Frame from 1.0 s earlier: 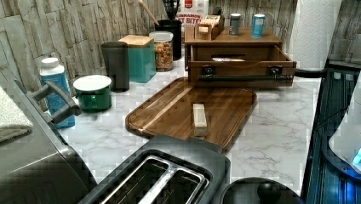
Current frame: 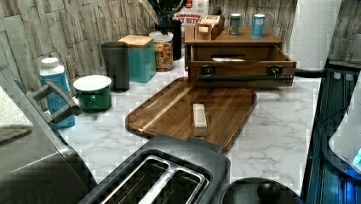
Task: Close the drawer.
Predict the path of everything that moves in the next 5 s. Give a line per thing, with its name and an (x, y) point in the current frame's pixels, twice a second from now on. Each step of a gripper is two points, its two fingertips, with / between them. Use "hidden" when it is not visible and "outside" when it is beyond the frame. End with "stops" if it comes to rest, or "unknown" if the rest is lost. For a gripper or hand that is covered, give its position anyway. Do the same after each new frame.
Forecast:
wooden drawer with black handle: (240, 67) (240, 67) (240, 67) (240, 67) (240, 67) (240, 67) (240, 67) (240, 67) (239, 65) (235, 59) (232, 55)
black robot gripper: (165, 35)/(166, 32) (183, 61)/(183, 58) (203, 80)/(203, 76) (210, 86)/(210, 84) (208, 84)/(208, 82) (223, 97)/(223, 95) (239, 102)/(238, 100) (255, 103)/(254, 101) (251, 90)/(250, 87) (235, 74)/(235, 72) (232, 66)/(232, 65)

